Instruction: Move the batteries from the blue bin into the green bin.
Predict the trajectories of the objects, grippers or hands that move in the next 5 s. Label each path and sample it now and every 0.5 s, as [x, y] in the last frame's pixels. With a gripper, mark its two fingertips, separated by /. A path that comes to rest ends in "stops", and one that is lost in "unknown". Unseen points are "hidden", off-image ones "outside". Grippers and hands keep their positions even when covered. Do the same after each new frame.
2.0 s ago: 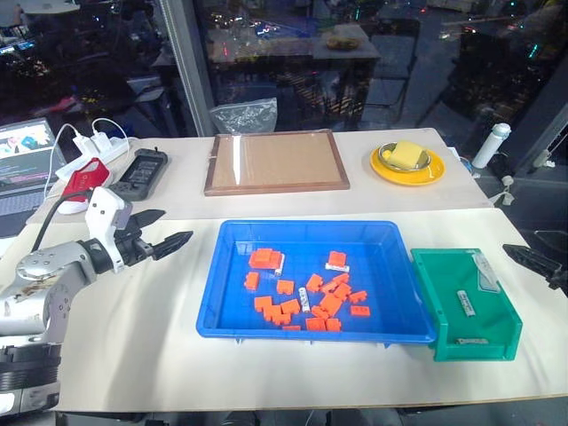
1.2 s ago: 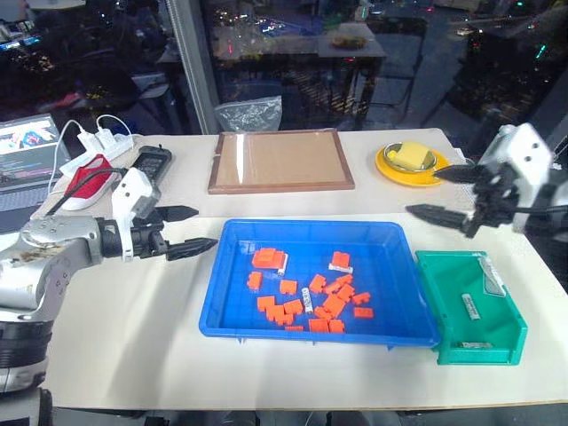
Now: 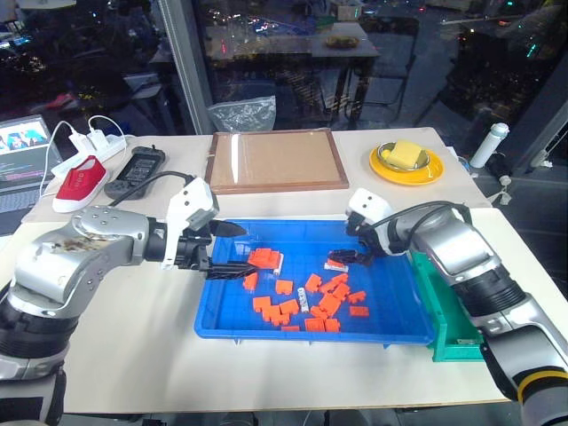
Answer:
white battery: [337, 267] [337, 274] [338, 276] [339, 275] [364, 267] [420, 250] [475, 252] [459, 305] [453, 318] hidden hidden
orange building block: [337, 259] [343, 250] [360, 241] hidden hidden hidden [380, 248] [380, 248] [375, 247] hidden hidden
left gripper: [247, 232]/[258, 268] [244, 241]/[255, 279] [244, 243]/[255, 282] [246, 241]/[257, 280] [254, 238]/[264, 278] [269, 234]/[278, 274] [282, 231]/[288, 271] [284, 234]/[288, 273] [271, 236]/[274, 276] [245, 240]/[252, 281] [243, 241]/[253, 283]
right gripper: [334, 250]/[328, 256] [342, 243]/[336, 254] [353, 243]/[346, 256] [336, 263]/[328, 273] [357, 264]/[350, 271] [418, 247]/[411, 255] [476, 250]/[470, 258] [460, 292]/[454, 301] [396, 224]/[383, 263] [305, 251]/[293, 284] [299, 286]/[285, 303]

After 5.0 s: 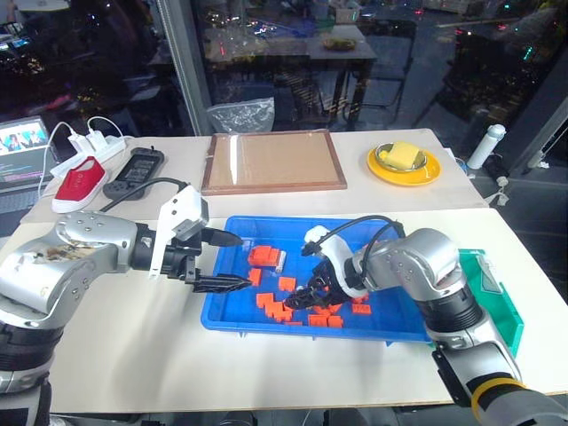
white battery: [305, 297] [303, 298] [308, 295] [389, 281] [471, 267] [464, 304] hidden hidden hidden hidden hidden
white battery: [280, 261] [280, 261] [280, 261] [280, 261] [280, 261] [280, 261] [279, 261] [275, 261] [274, 257] [298, 247] [390, 268]
left gripper: [243, 241]/[253, 283] [244, 241]/[253, 282] [246, 235]/[255, 277] [258, 233]/[265, 274] [271, 230]/[275, 271] [270, 228]/[273, 269] [245, 230]/[250, 269] [217, 232]/[228, 270] [202, 235]/[216, 273] [219, 236]/[232, 276] [251, 233]/[258, 273]
right gripper: [299, 286]/[284, 304] [302, 290]/[296, 297] [310, 291]/[304, 297] [392, 279]/[387, 285] [474, 266]/[469, 273] [487, 256]/[471, 280] [419, 231]/[399, 260] [329, 242]/[316, 266] [275, 246]/[265, 270] [298, 236]/[288, 258] [392, 257]/[376, 278]

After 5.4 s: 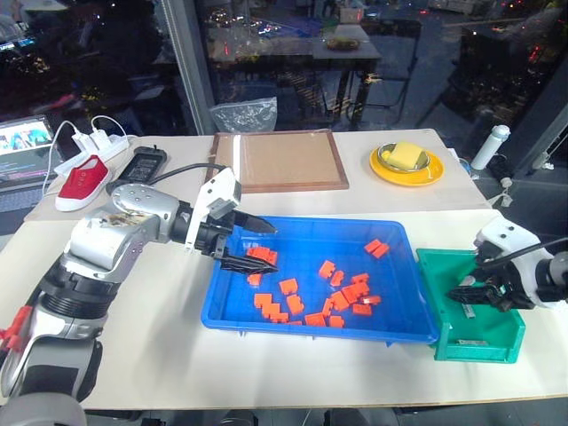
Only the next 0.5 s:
left gripper: [277, 231]/[279, 270] [256, 215]/[264, 254]
right gripper: [468, 274]/[446, 295] [472, 212]/[442, 239]

